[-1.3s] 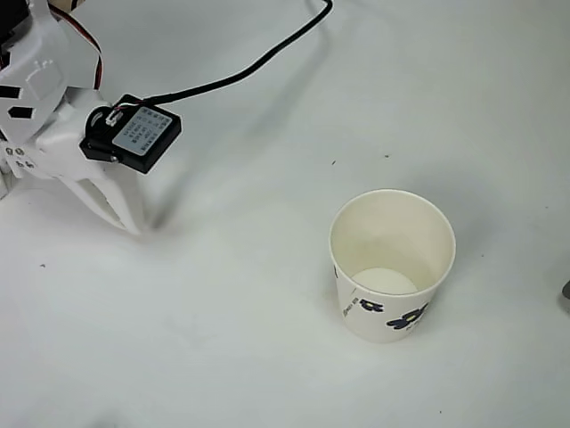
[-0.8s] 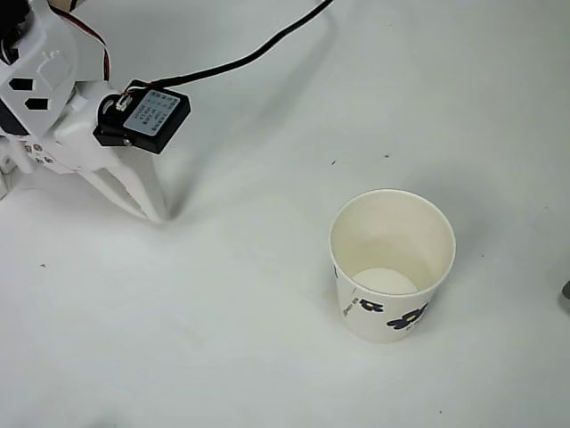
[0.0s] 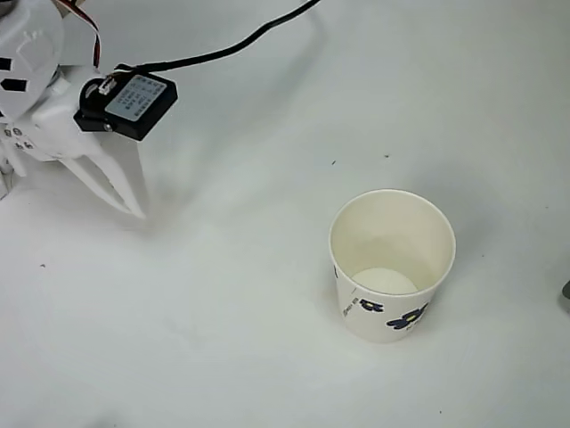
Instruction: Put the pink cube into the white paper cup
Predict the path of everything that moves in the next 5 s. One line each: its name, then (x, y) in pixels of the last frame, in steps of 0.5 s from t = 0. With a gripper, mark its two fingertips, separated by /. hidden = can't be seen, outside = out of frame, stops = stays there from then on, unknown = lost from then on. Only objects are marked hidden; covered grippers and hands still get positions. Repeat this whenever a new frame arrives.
white robot gripper: (137, 216)/(145, 217) (91, 267)/(100, 269) (45, 317)/(54, 321) (48, 365)/(56, 368) (53, 413)/(61, 416) outside outside outside outside outside outside

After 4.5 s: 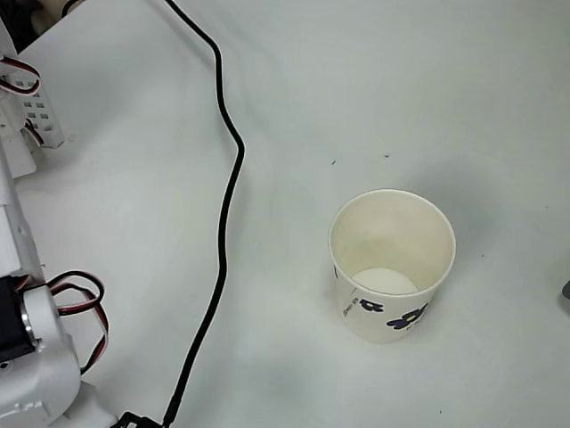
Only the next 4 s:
pink cube: hidden hidden (139, 383) (231, 305) (323, 227) (373, 212) (395, 196) (389, 238) (385, 271)
white robot gripper: outside outside (98, 371)/(185, 387) (186, 302)/(278, 307) (273, 233)/(371, 226) (330, 226)/(417, 210) (354, 212)/(435, 193) (345, 215)/(442, 185) (337, 217)/(448, 177)

